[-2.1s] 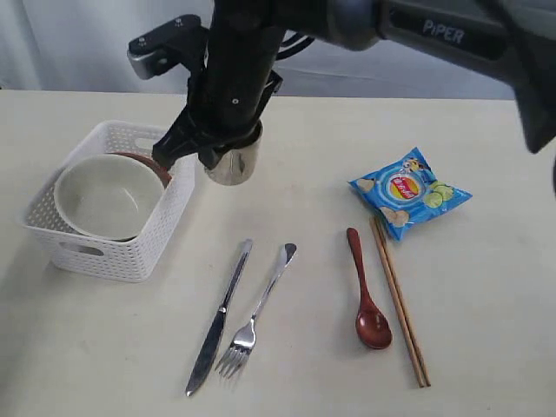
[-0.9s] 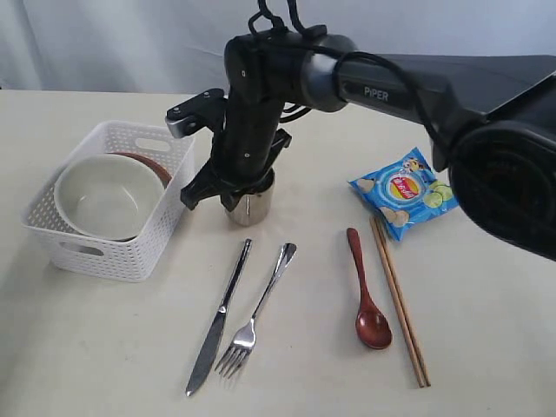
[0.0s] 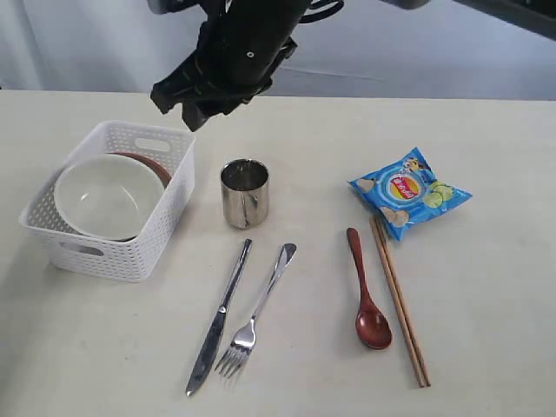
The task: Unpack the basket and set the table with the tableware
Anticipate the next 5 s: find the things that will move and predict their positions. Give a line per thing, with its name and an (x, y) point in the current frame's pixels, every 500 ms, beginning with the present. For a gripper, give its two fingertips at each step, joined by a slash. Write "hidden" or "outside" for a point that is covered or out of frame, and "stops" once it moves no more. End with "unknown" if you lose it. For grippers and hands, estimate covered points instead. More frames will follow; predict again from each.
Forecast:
white ceramic bowl: (109, 197) (109, 197) (109, 197) (111, 195) (109, 182) (80, 163) (149, 140) (291, 153) (317, 279) (308, 275) (296, 270)
robot's right gripper: (184, 127)/(217, 111) (35, 207)/(74, 187) (42, 207)/(78, 189) (50, 210)/(78, 197) (58, 201)/(66, 197) (36, 151)/(40, 149) (92, 128)/(95, 125) (260, 170)/(264, 167) (267, 287)/(270, 284) (260, 290)/(264, 287) (243, 292)/(246, 288)

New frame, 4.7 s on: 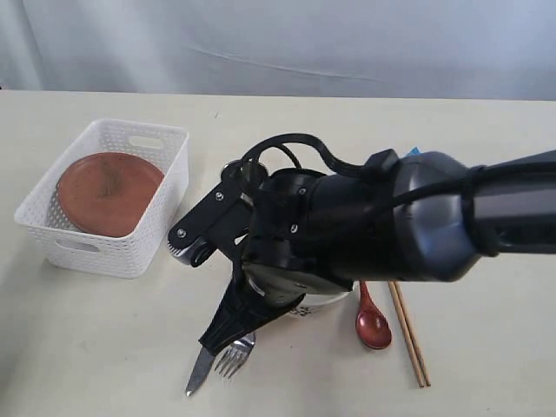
white ceramic bowl: (304, 273) (291, 267) (284, 264) (286, 266) (288, 267) stops
steel fork: (256, 313) (241, 308) (231, 305) stops
robot's right gripper: (263, 295)/(266, 291) (233, 291)/(236, 287) (216, 294)/(220, 290) (245, 293)/(249, 289) (247, 294)/(252, 289) (239, 309)/(267, 283) (228, 254)/(266, 224) (298, 95)/(345, 67) (426, 97)/(471, 80) (420, 139)/(456, 121) (388, 162)/(417, 143)

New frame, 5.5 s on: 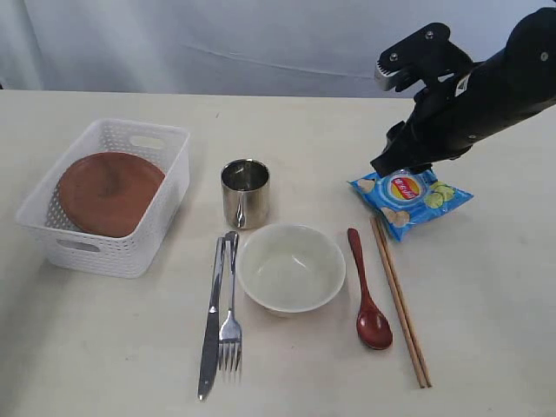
brown round plate: (110, 194) (110, 194) (111, 194) (113, 195) (114, 193) (116, 184) (119, 176) (131, 158) (176, 106) (222, 55) (279, 50)
white plastic basket: (104, 198) (104, 198) (104, 198) (104, 198) (105, 197) (109, 193) (114, 188) (118, 184) (122, 182) (127, 181) (127, 181)
robot's left gripper: outside (72, 84)/(75, 94) (93, 157)/(77, 195) (73, 166)/(54, 203) (85, 183)/(59, 216) (98, 198)/(70, 227) (99, 196)/(88, 207) (92, 161)/(88, 168) (102, 91)/(99, 99) (178, 72)/(175, 81) (232, 74)/(229, 83)
robot's right gripper: (386, 162)/(416, 143) (386, 163)/(416, 144) (385, 163)/(415, 144) (384, 163)/(414, 145) (384, 163)/(414, 145) (384, 163)/(414, 145) (382, 159)/(413, 141) (379, 158)/(410, 141) (355, 147)/(387, 140) (347, 49)/(385, 69) (319, 17)/(344, 57)

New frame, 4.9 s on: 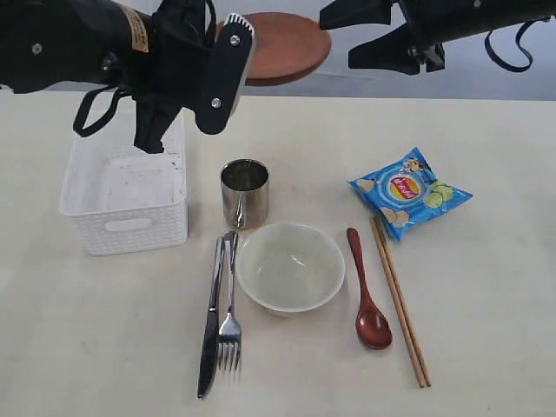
brown round plate: (272, 49) (308, 56) (316, 49) (328, 66) (359, 106) (340, 152) (332, 174) (332, 181) (333, 188) (328, 192) (325, 195)
blue chip bag: (408, 193) (408, 193) (408, 193) (408, 193) (408, 193) (408, 193) (409, 193) (410, 194) (411, 195) (433, 198) (447, 200)
robot's left gripper: (223, 69)/(220, 78) (258, 75)/(255, 85) (268, 77)/(266, 86) (274, 45)/(264, 112) (253, 99)/(258, 112) (255, 144)/(255, 144) (235, 132)/(235, 132) (234, 124)/(234, 124) (234, 124)/(234, 124) (234, 125)/(234, 125) (143, 93)/(143, 93)
robot's right gripper: (321, 18)/(347, 57) (319, 31)/(344, 68) (327, 31)/(334, 45) (344, 36)/(350, 47) (383, 93)/(390, 101) (354, 153)/(362, 160) (350, 167)/(358, 174) (348, 168)/(356, 175) (342, 166)/(362, 182) (356, 159)/(386, 183) (401, 110)/(438, 123)

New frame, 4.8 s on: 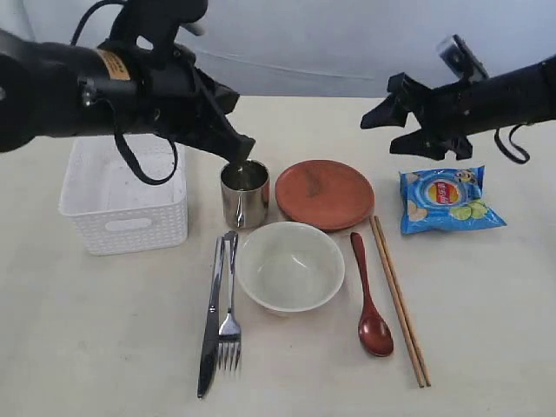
blue chip bag: (447, 200) (447, 200) (447, 200) (443, 202) (445, 195) (403, 155) (338, 160) (325, 186) (331, 184) (340, 188) (339, 189)
robot's left gripper: (232, 104)/(232, 104) (79, 113)/(79, 113) (74, 157)/(74, 157) stops
robot's right gripper: (363, 125)/(390, 150) (428, 148)/(473, 150) (441, 176)/(490, 169) (424, 203)/(469, 196) (435, 194)/(452, 192) (400, 144)/(405, 143) (339, 148)/(342, 148) (306, 153)/(338, 150) (320, 182)/(320, 182) (328, 125)/(328, 125) (347, 180)/(347, 180)

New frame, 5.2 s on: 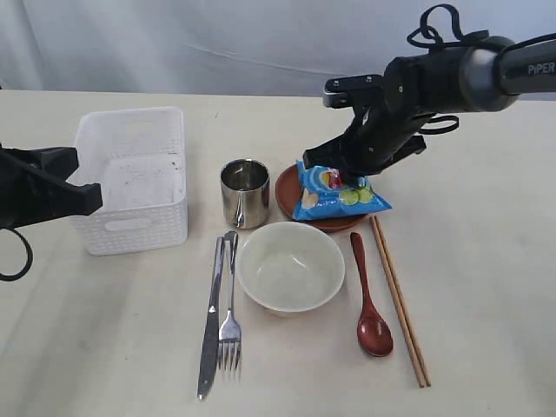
blue chip bag: (339, 189) (328, 190) stops
robot's right gripper: (343, 178)/(343, 178) (330, 175)/(330, 175) (362, 113)/(362, 113) (411, 149)/(411, 149) (424, 265)/(424, 265) (381, 275)/(405, 270) (392, 261)/(409, 257) (393, 266)/(409, 263) (391, 268)/(407, 265) (390, 271)/(406, 269) (403, 279)/(407, 278)

